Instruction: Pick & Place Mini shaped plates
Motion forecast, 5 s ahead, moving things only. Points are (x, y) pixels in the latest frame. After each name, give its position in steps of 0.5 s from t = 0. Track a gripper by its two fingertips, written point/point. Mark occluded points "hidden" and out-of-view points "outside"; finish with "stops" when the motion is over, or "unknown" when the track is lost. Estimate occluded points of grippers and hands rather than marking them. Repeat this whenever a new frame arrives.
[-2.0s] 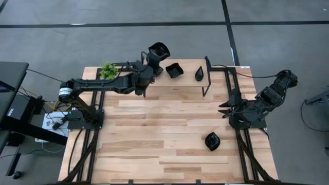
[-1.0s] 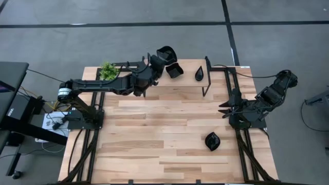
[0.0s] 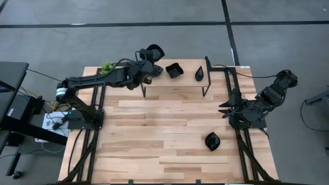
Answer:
black leaf-shaped mini plate: (155, 53) (153, 60) hidden hidden hidden hidden hidden hidden hidden hidden (154, 69)
robot's left gripper: (155, 60)/(155, 60) (153, 64)/(153, 64) (154, 75)/(154, 75) (152, 76)/(152, 76) (153, 76)/(153, 75) (154, 75)/(154, 75) (155, 75)/(155, 75) (156, 74)/(156, 74) (157, 77)/(157, 77) (153, 79)/(154, 79) (151, 74)/(151, 73)

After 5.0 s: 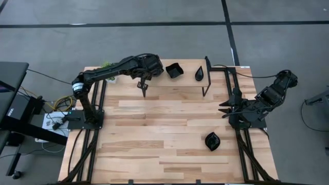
robot's left gripper: (151, 74)/(151, 73) (153, 74)/(153, 74) (153, 75)/(153, 74) (153, 75)/(153, 74) (153, 74)/(154, 74) (153, 74)/(154, 72) (153, 75)/(154, 71) (152, 79)/(156, 69) (152, 83)/(158, 71) (150, 92)/(160, 82) (150, 102)/(158, 98)

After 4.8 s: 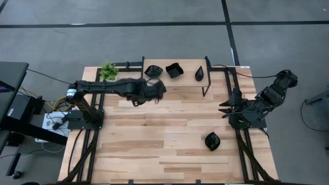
robot's left gripper: (149, 97)/(160, 91) (155, 102)/(157, 102) (146, 101)/(146, 101) (138, 104)/(139, 104) stops
robot's right gripper: (217, 110)/(218, 106) (217, 110)/(218, 106) (217, 110)/(218, 106) (214, 112)/(214, 108) (223, 144)/(221, 140) (225, 139)/(227, 135) (222, 140)/(227, 138) (218, 141)/(222, 140) (216, 141)/(220, 140) (215, 141)/(218, 140) (212, 140)/(212, 140)

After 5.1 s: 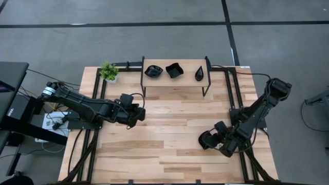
black leaf-shaped mini plate: (206, 140) (193, 131) (180, 111) (171, 104) (165, 102) (165, 102) (165, 101) (165, 100) (163, 93) (157, 74) (156, 64)
robot's left gripper: (139, 105)/(139, 105) (143, 105)/(146, 106) (151, 104)/(155, 108) (158, 104)/(162, 108) (158, 99)/(162, 103) (158, 99)/(161, 102) (159, 98)/(160, 99) (160, 98)/(160, 98) (157, 93)/(157, 93) (152, 76)/(152, 76) (154, 68)/(154, 68)
robot's right gripper: (211, 139)/(211, 139) (199, 129)/(199, 129) (186, 105)/(186, 105) (177, 100)/(177, 100) (170, 98)/(170, 98) (170, 98)/(170, 98) (171, 98)/(171, 98) (167, 101)/(169, 97) (180, 92)/(185, 84) (203, 98)/(207, 92) (208, 100)/(210, 94)

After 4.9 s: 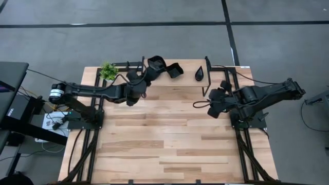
black leaf-shaped mini plate: (157, 65) (154, 59) (153, 58) (153, 58) (152, 58) (152, 58) (152, 58) (153, 56) (153, 54) (151, 54) (154, 55)
robot's left gripper: (153, 69)/(153, 69) (151, 63)/(151, 63) (151, 63)/(151, 63) (150, 63)/(150, 63) (150, 63)/(150, 63) (150, 63)/(150, 63) (151, 63)/(151, 63) (151, 62)/(151, 62) stops

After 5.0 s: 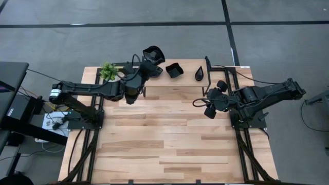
black leaf-shaped mini plate: (154, 55) (144, 47) (144, 37) (147, 38) (150, 38) (149, 38) (149, 38) (141, 29) (138, 24) (148, 39) (157, 57)
robot's left gripper: (150, 60)/(150, 60) (145, 54)/(145, 54) (144, 44)/(144, 44) (146, 42)/(145, 42) (150, 45)/(150, 45) (150, 44)/(150, 44) (150, 45)/(150, 44) (144, 36)/(144, 36) (139, 30)/(139, 30) (152, 49)/(152, 49) (158, 63)/(157, 63)

